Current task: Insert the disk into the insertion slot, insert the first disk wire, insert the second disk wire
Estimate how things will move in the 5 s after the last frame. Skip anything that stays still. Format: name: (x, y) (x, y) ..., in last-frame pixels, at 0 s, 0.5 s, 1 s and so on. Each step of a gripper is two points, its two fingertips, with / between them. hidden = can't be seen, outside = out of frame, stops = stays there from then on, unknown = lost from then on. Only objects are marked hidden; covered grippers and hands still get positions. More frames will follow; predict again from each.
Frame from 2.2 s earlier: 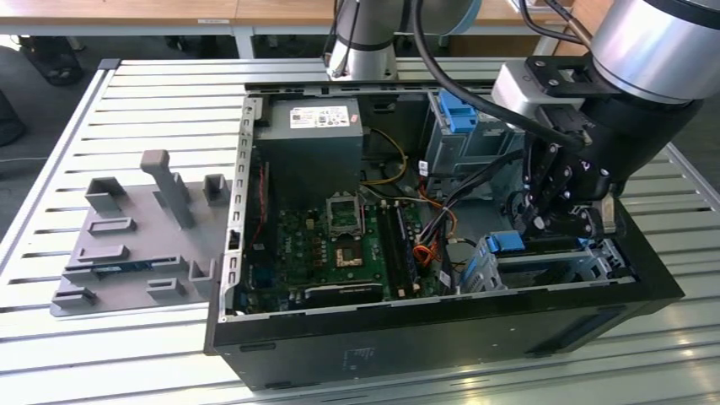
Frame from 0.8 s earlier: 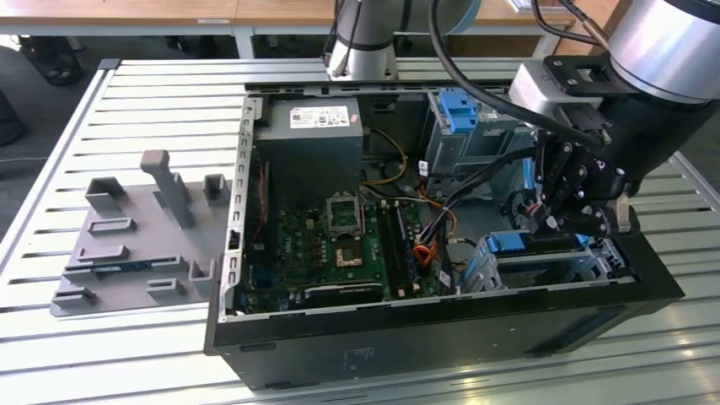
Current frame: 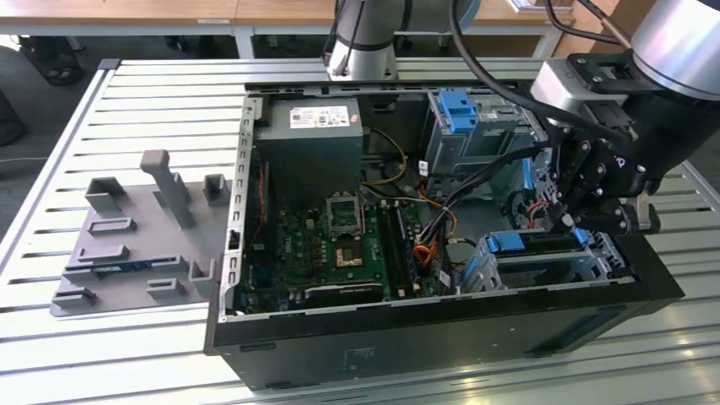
gripper: (555, 227)/(556, 227) (561, 222)/(561, 222) (562, 219)/(563, 220) (565, 217)/(565, 217) (567, 214)/(567, 214) (570, 212)/(570, 212) (570, 211)/(570, 211) (568, 207)/(568, 208) (566, 203)/(567, 204) (565, 200)/(565, 201) (560, 194)/(565, 204)

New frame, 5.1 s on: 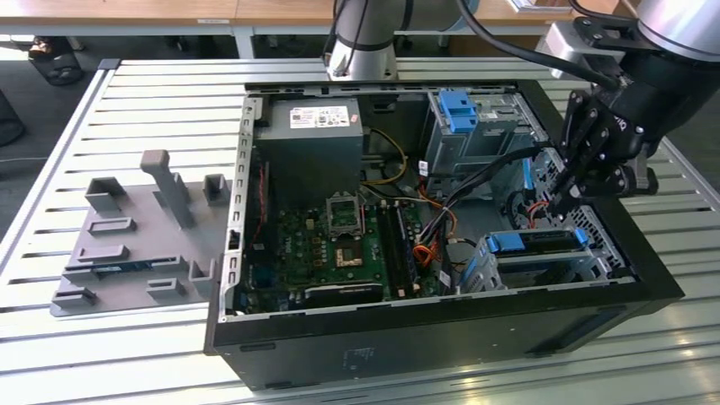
gripper: (560, 194)/(564, 204) (558, 191)/(563, 206) (557, 193)/(562, 209) (557, 199)/(563, 214) (557, 202)/(563, 216) (559, 206)/(561, 211) (559, 207)/(561, 211) (560, 208)/(562, 213) stops

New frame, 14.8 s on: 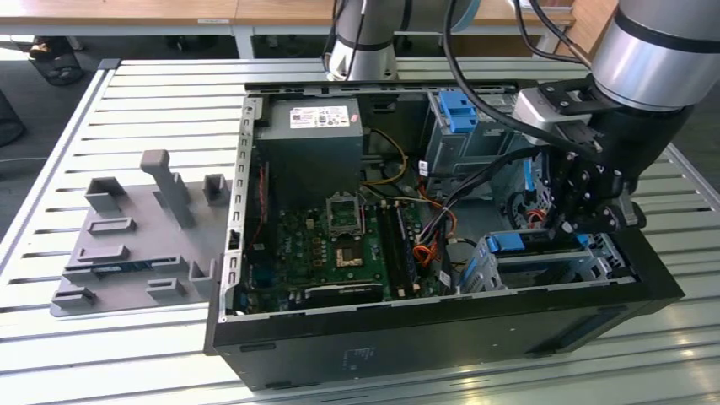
gripper: (554, 230)/(557, 235) (555, 225)/(561, 234) (558, 221)/(564, 231) (561, 224)/(562, 226) (561, 225)/(562, 225) (562, 225)/(562, 225) (562, 224)/(563, 224) (563, 223)/(564, 223) stops

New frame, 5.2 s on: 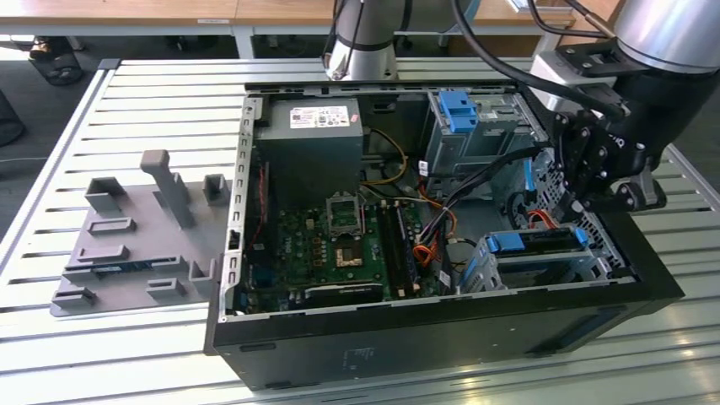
gripper: (565, 217)/(566, 217) (563, 216)/(564, 217) (555, 217)/(555, 217) (553, 213)/(553, 213) (550, 209)/(550, 209) (544, 207)/(544, 208) (542, 205)/(542, 206) (539, 201)/(539, 202) (534, 192)/(534, 193) (530, 189)/(531, 190) (525, 184)/(529, 190)

